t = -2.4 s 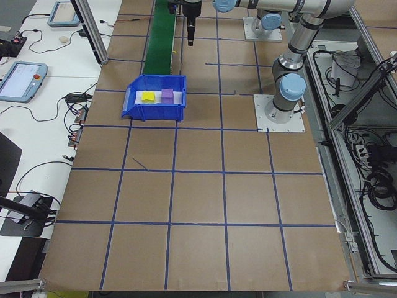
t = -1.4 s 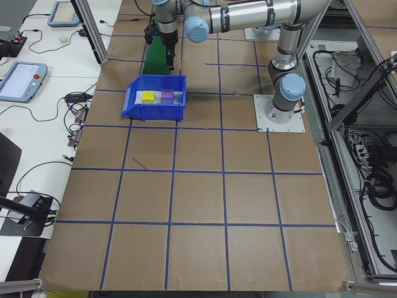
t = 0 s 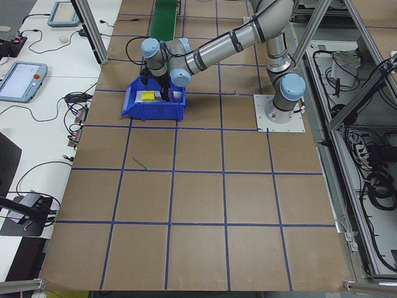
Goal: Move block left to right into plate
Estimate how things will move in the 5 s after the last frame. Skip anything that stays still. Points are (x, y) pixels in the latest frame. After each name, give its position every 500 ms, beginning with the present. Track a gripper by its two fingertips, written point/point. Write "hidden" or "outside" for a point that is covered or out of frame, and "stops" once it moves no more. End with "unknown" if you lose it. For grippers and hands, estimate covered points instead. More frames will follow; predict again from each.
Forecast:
purple block: (167, 96) (163, 83) (159, 69) (155, 59) (153, 66) (155, 63) (156, 61) (157, 57) (158, 52) (158, 50) hidden
yellow block: (148, 97) (148, 97) (148, 97) (148, 97) (148, 97) (148, 97) (148, 97) (148, 97) (148, 97) (150, 91) (154, 78)
right gripper: (166, 101)/(166, 95) (162, 87)/(163, 81) (158, 73)/(159, 67) (155, 61)/(155, 56) (151, 68)/(153, 63) (149, 69)/(150, 64) (147, 70)/(148, 64) (146, 80)/(147, 74) (146, 94)/(147, 88) (148, 96)/(148, 90) (153, 82)/(153, 76)

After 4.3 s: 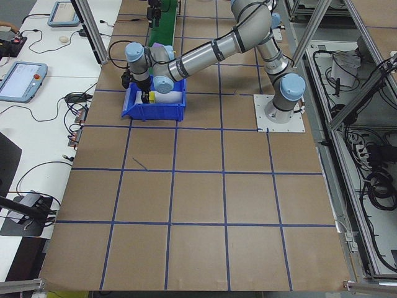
yellow block: (148, 97) (152, 84) (156, 70) (160, 59) (161, 56) (160, 59) (158, 63) (156, 65) (157, 60) (158, 56) (158, 53)
right gripper: (146, 102)/(146, 96) (151, 88)/(151, 82) (156, 74)/(156, 68) (160, 62)/(160, 56) (161, 59)/(161, 53) (159, 62)/(159, 57) (157, 66)/(157, 60) (158, 67)/(158, 62) (171, 57)/(171, 51) (180, 50)/(180, 45) (186, 50)/(186, 45)

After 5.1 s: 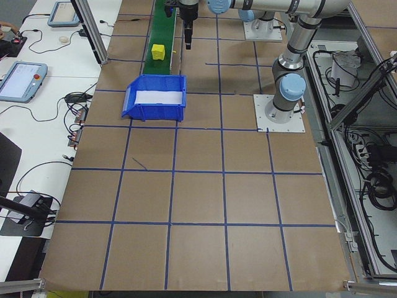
yellow block: (158, 52) (159, 48) (160, 44) (160, 40) (160, 37) (161, 34) (162, 30) (162, 27) (163, 24) hidden hidden

